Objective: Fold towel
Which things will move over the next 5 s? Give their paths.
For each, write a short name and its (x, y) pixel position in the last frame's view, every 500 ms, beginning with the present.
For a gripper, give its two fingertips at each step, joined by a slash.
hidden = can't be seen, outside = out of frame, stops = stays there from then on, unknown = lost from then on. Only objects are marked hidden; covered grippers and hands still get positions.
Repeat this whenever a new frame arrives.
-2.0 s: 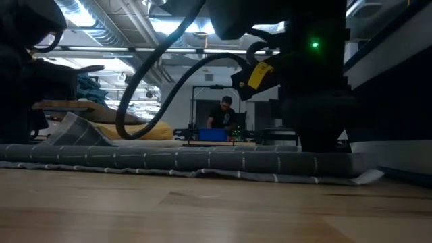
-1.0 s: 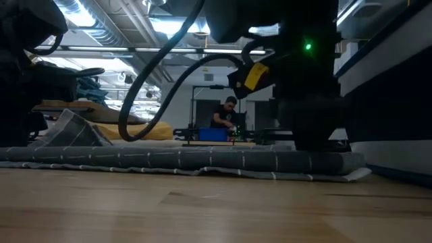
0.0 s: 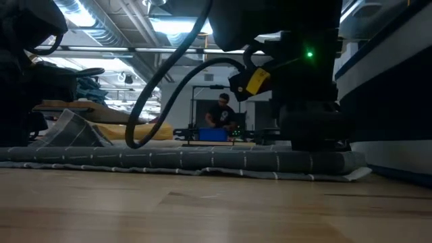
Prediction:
grey checked towel: (180, 159) (180, 159) (180, 158) (181, 156) (184, 154) (180, 155) (177, 156) (174, 157) (174, 157) (166, 161) (147, 178)
robot's left gripper: (15, 157)/(12, 155) (15, 157)/(12, 155) (15, 158)/(12, 156) (15, 158)/(12, 156) (14, 158)/(12, 156) (14, 158)/(12, 156) (20, 156)/(17, 154) (80, 101)/(80, 101) (9, 131)/(9, 131) (17, 165)/(17, 165) (16, 167)/(16, 167)
robot's right gripper: (293, 166)/(292, 152) (291, 172)/(290, 157) (288, 167)/(288, 163) (282, 139)/(283, 138) (277, 131)/(277, 131) (287, 154)/(289, 152) (290, 161)/(298, 150) (249, 114)/(255, 109) (236, 127)/(237, 123) (242, 166)/(244, 162) (203, 172)/(210, 173)

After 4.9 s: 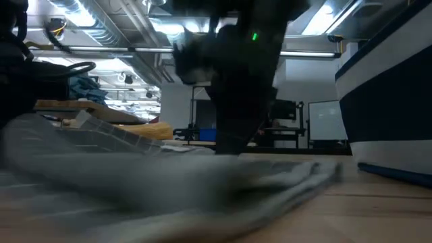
grey checked towel: (145, 177) (156, 181) (168, 184) (172, 186) (175, 186) (184, 188) (197, 188) (198, 188) (197, 188) (188, 186) (156, 182)
robot's left gripper: (22, 165)/(22, 165) (8, 168)/(8, 168) (39, 109)/(39, 109) (17, 134)/(17, 134) (19, 143)/(19, 143) (21, 143)/(21, 143) (21, 143)/(21, 143) (53, 116)/(53, 116) (102, 113)/(102, 113) (65, 168)/(65, 168) (13, 164)/(13, 164)
robot's right gripper: (216, 173)/(221, 172) (190, 199)/(207, 200) (150, 110)/(168, 113) (168, 127)/(179, 127) (149, 139)/(160, 140) (164, 159)/(175, 157) (206, 173)/(218, 169) (191, 127)/(203, 125) (167, 86)/(179, 88) (160, 63)/(172, 67) (174, 74)/(183, 79)

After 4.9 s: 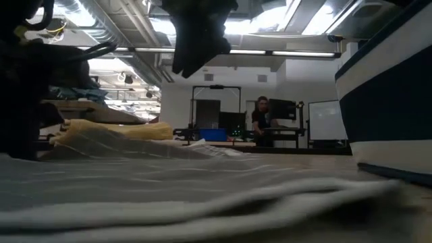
grey checked towel: (159, 182) (146, 181) (133, 179) (128, 179) (128, 179) (132, 180) (139, 182) (146, 184) (149, 185) stops
robot's left gripper: (21, 169)/(21, 169) outside outside outside outside outside outside outside (7, 80)/outside outside outside
robot's right gripper: (173, 74)/(182, 78) (174, 64)/(179, 71) (146, 83)/(155, 85) (170, 127)/(179, 126) (188, 147)/(195, 145) (206, 159)/(214, 156) (208, 149)/(216, 147) (203, 102)/(205, 103) (238, 94)/(226, 97) (291, 156)/(255, 145) (262, 197)/(225, 176)

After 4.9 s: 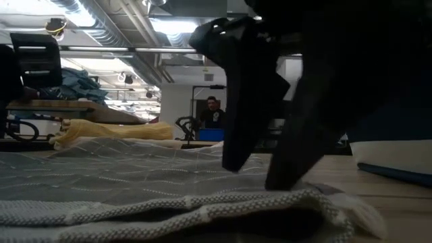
grey checked towel: (149, 186) (149, 186) (149, 186) (149, 186) (149, 186) (149, 186) (148, 186) (147, 186) (148, 186) (146, 171) (138, 130)
robot's right gripper: (257, 195)/(221, 174) (275, 145)/(228, 133) (319, 208)/(249, 175) outside/(228, 204) outside/(226, 204) outside/(230, 209) outside/(231, 209) outside/(225, 208) outside/(238, 225) outside (197, 57)/(197, 58)

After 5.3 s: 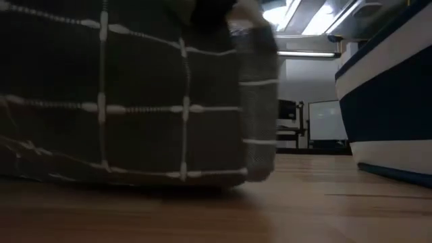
grey checked towel: (132, 101) (110, 120) (88, 138) (81, 161) (74, 161) (75, 161) (76, 161) (88, 161) (97, 162) stops
robot's right gripper: (190, 42)/(190, 42) (166, 74)/(167, 74) (165, 93)/(167, 93) (163, 99)/(173, 100) (161, 96)/(169, 97) (133, 72)/(141, 79) (119, 96)/(129, 98) (146, 171)/(153, 166) (167, 150)/(171, 147) (162, 102)/(165, 108) (136, 126)/(146, 124)

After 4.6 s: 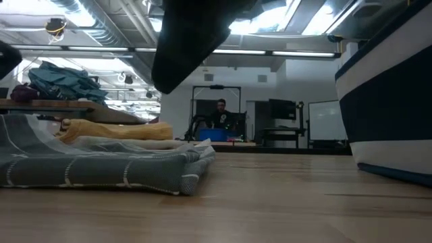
grey checked towel: (98, 163) (97, 163) (97, 163) (97, 163) (91, 154) (86, 118) (85, 99) (87, 101) (89, 105) (111, 115) (123, 126)
robot's left gripper: outside outside outside outside outside outside outside outside (22, 58)/(22, 58) (72, 64)/(72, 64) (89, 88)/(89, 88)
robot's right gripper: (153, 95)/(157, 100) (133, 136)/(145, 133) (111, 201)/(129, 186) (108, 209)/(126, 196) (116, 205)/(118, 204) (92, 55)/(93, 55) (103, 35)/(104, 36) (129, 8)/(129, 8) (142, 44)/(142, 44) (179, 66)/(179, 66) (189, 84)/(190, 84)

